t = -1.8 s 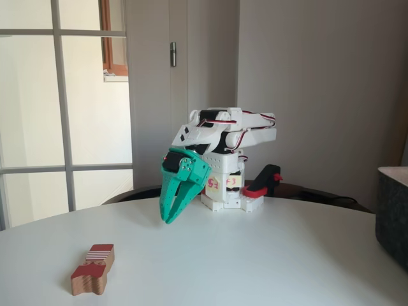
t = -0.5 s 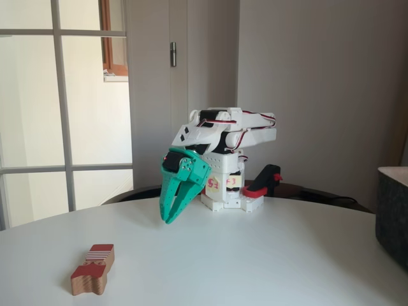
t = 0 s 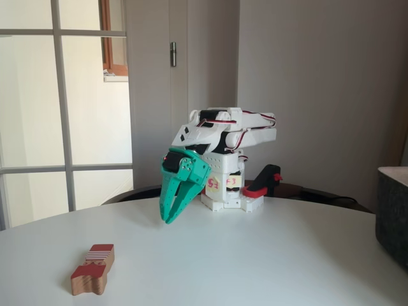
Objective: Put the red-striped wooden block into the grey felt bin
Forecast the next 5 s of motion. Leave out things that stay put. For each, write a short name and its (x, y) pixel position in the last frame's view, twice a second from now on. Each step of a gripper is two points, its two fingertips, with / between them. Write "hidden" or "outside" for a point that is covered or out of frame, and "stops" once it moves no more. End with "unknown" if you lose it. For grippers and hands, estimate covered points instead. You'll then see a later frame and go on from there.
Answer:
green gripper: (164, 220)/(168, 223) (164, 220)/(168, 223) (164, 220)/(168, 223) (151, 193)/(155, 197) (147, 160)/(151, 164) (180, 96)/(186, 106) (228, 114)/(238, 128) (173, 216)/(203, 217) (115, 231)/(159, 227) (80, 248)/(132, 241) (59, 261)/(117, 253)

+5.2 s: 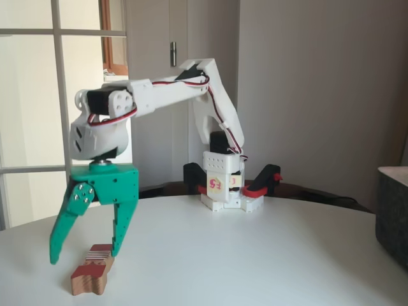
red-striped wooden block: (93, 268) (96, 268) (97, 268) (95, 269) (101, 274) (82, 267) (115, 209) (338, 111) hidden hidden hidden
green gripper: (54, 264)/(114, 256) (72, 284)/(119, 275) (70, 286)/(117, 275) (75, 282)/(112, 273) (84, 281)/(114, 271) (62, 274)/(96, 265) (88, 215)/(131, 208) (345, 94)/(344, 107) outside outside outside

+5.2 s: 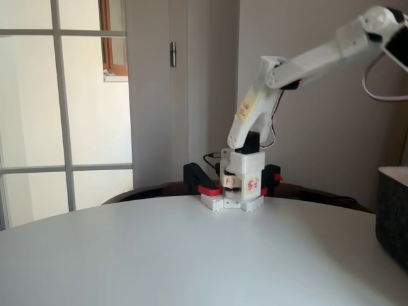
green gripper: outside (366, 25)/(351, 73) (185, 92)/(196, 113) (111, 146)/(129, 156) (124, 183)/(134, 190) (143, 206)/(148, 211) (152, 219)/(155, 222) stops

